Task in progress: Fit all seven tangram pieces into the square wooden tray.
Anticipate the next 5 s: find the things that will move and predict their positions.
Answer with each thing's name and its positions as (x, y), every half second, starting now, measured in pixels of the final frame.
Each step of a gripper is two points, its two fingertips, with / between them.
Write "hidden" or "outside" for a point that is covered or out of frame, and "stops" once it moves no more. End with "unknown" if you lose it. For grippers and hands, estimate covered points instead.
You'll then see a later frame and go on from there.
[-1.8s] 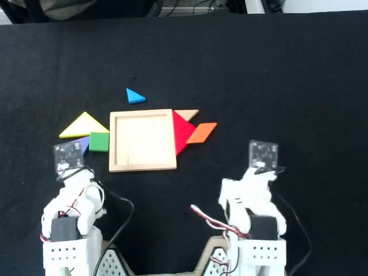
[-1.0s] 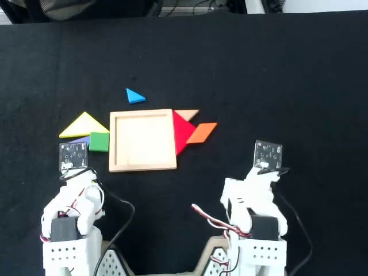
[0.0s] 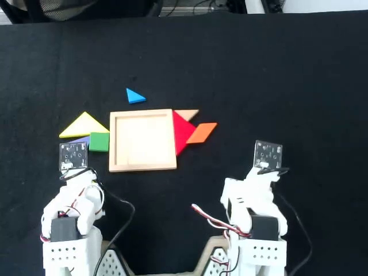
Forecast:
left gripper: (87, 175)/(82, 177) (87, 175)/(82, 177) (87, 175)/(82, 177) (93, 176)/(87, 177) (97, 169)/(91, 169) (82, 158)/(75, 159) (57, 140)/(51, 144) (70, 120)/(48, 118) (81, 117)/(69, 115) (75, 117)/(62, 120) (73, 117)/(60, 121)
right gripper: (251, 171)/(258, 172) (251, 171)/(258, 172) (251, 171)/(258, 172) (251, 171)/(258, 172) (244, 163)/(250, 164) (239, 139)/(246, 139) (254, 119)/(259, 119) (243, 104)/(259, 102) (219, 86)/(235, 82) (192, 107)/(209, 100) (182, 119)/(198, 109)

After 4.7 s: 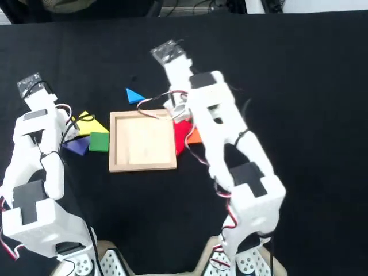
square wooden tray: (143, 140) (143, 140) (143, 140) (143, 140) (143, 140) (137, 144) stops
large red triangle: (183, 132) (183, 132) (183, 132) (183, 133) (183, 135) (179, 151) (178, 157) (178, 158) (181, 156) (185, 157) (186, 157)
right gripper: (182, 115)/(199, 107) (182, 122)/(197, 111) (182, 129)/(196, 115) (181, 135)/(194, 120) (181, 139)/(194, 124) (175, 152)/(191, 138) (173, 160)/(190, 146) (168, 174)/(185, 159) (167, 185)/(184, 169) (176, 171)/(192, 156) (183, 154)/(198, 141)

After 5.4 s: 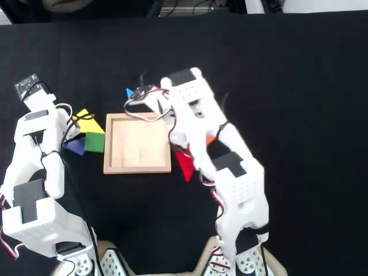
square wooden tray: (137, 143) (137, 143) (135, 145) (132, 147) stops
large red triangle: (186, 157) (186, 157) (184, 165) (185, 169) (193, 153) (189, 139) (145, 131) (133, 141) (133, 147) stops
left gripper: (72, 117)/(59, 122) (72, 117)/(59, 122) (72, 117)/(59, 122) (72, 117)/(59, 122) (72, 118)/(60, 122) (66, 121)/(53, 126) (32, 135)/(17, 141) (25, 145)/(11, 154) stops
right gripper: (181, 154)/(197, 141) (180, 161)/(197, 148) (179, 165)/(194, 154) (180, 166)/(194, 156) (188, 153)/(200, 143) (186, 143)/(196, 130) (142, 137)/(152, 121) (129, 148)/(138, 131) (130, 155)/(137, 136) (131, 144)/(139, 127) (131, 136)/(142, 120)

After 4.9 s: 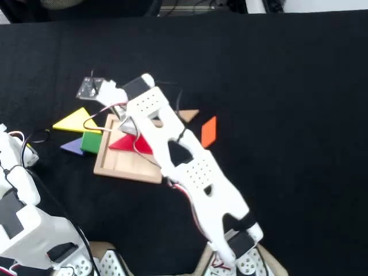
square wooden tray: (132, 148) (132, 148) (132, 149) (132, 149) (132, 149) (132, 149) (132, 149) (133, 148) (138, 148) (149, 150) (153, 148)
large red triangle: (134, 144) (134, 144) (131, 154) (128, 163) (128, 163) (128, 163) (128, 163) (130, 162) (136, 162) (150, 164) (154, 162)
right gripper: (131, 136)/(141, 120) (133, 136)/(143, 120) (129, 149)/(139, 134) (131, 157)/(141, 142) (154, 135)/(164, 121) (157, 142)/(172, 133) (158, 144)/(173, 136) (160, 144)/(170, 138) (165, 142)/(173, 138) (176, 139)/(184, 134) (180, 138)/(188, 134)

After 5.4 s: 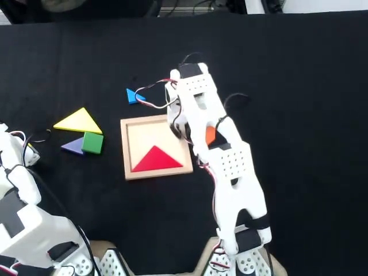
left gripper: (27, 144)/(13, 153) (27, 144)/(14, 153) (28, 143)/(14, 152) (58, 129)/(40, 129) (87, 115)/(65, 106) (90, 113)/(78, 98) (76, 118)/(82, 101) (75, 132)/(84, 109) (76, 131)/(84, 109) (78, 131)/(84, 109) (80, 131)/(84, 110)
right gripper: (182, 137)/(190, 135) (182, 133)/(192, 130) (183, 125)/(198, 122) (196, 128)/(211, 125) (208, 131)/(224, 128) (218, 131)/(234, 129) (225, 131)/(242, 130) (225, 131)/(242, 130) (225, 133)/(241, 132) (224, 135)/(240, 134) (223, 137)/(239, 135)

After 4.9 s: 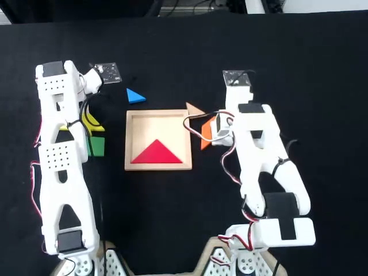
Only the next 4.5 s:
large yellow triangle: (81, 122) (85, 122) (88, 113) (104, 97) (122, 122) (140, 148) (142, 144) (144, 141) (145, 139) (148, 135)
left gripper: (79, 131)/(84, 109) (83, 130)/(85, 110) (87, 121)/(89, 101) (102, 107)/(105, 85) (119, 131)/(125, 111) (136, 155)/(144, 137) (137, 153)/(146, 133) (139, 151)/(147, 129) (139, 150)/(148, 128) (144, 147)/(148, 124)
right gripper: (223, 137)/(239, 135) (223, 137)/(239, 135) (223, 137)/(239, 135) (224, 136)/(240, 135) (230, 133)/(246, 132) (236, 130)/(252, 130) (236, 130)/(252, 130) (236, 130)/(252, 130) (265, 125)/(281, 130) (265, 125)/(281, 130)

